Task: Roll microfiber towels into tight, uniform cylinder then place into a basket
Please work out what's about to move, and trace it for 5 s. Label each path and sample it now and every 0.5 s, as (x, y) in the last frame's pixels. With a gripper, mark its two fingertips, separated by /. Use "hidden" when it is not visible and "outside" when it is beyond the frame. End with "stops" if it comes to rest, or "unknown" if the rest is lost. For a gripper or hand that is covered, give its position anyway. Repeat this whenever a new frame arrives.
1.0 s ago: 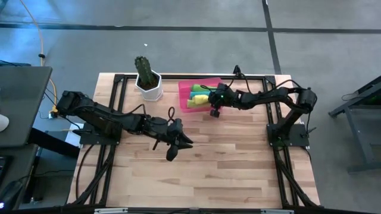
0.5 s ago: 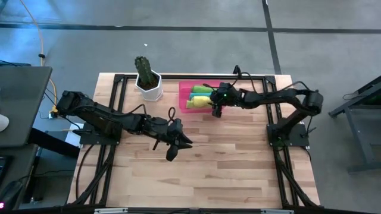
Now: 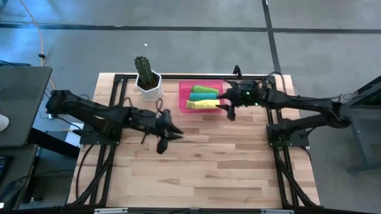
robot's left gripper: (184, 135)/(184, 138) (150, 108)/(151, 111) (144, 110)/(145, 113) (153, 115)/(154, 117) (147, 100)/(148, 101) stops
robot's right gripper: (214, 105)/(216, 98) (223, 123)/(223, 116) (223, 128)/(222, 122) (225, 126)/(225, 120) (227, 116)/(229, 110) (228, 120)/(230, 114) (233, 121)/(235, 115) (237, 111)/(239, 106) (239, 106)/(242, 101) stops

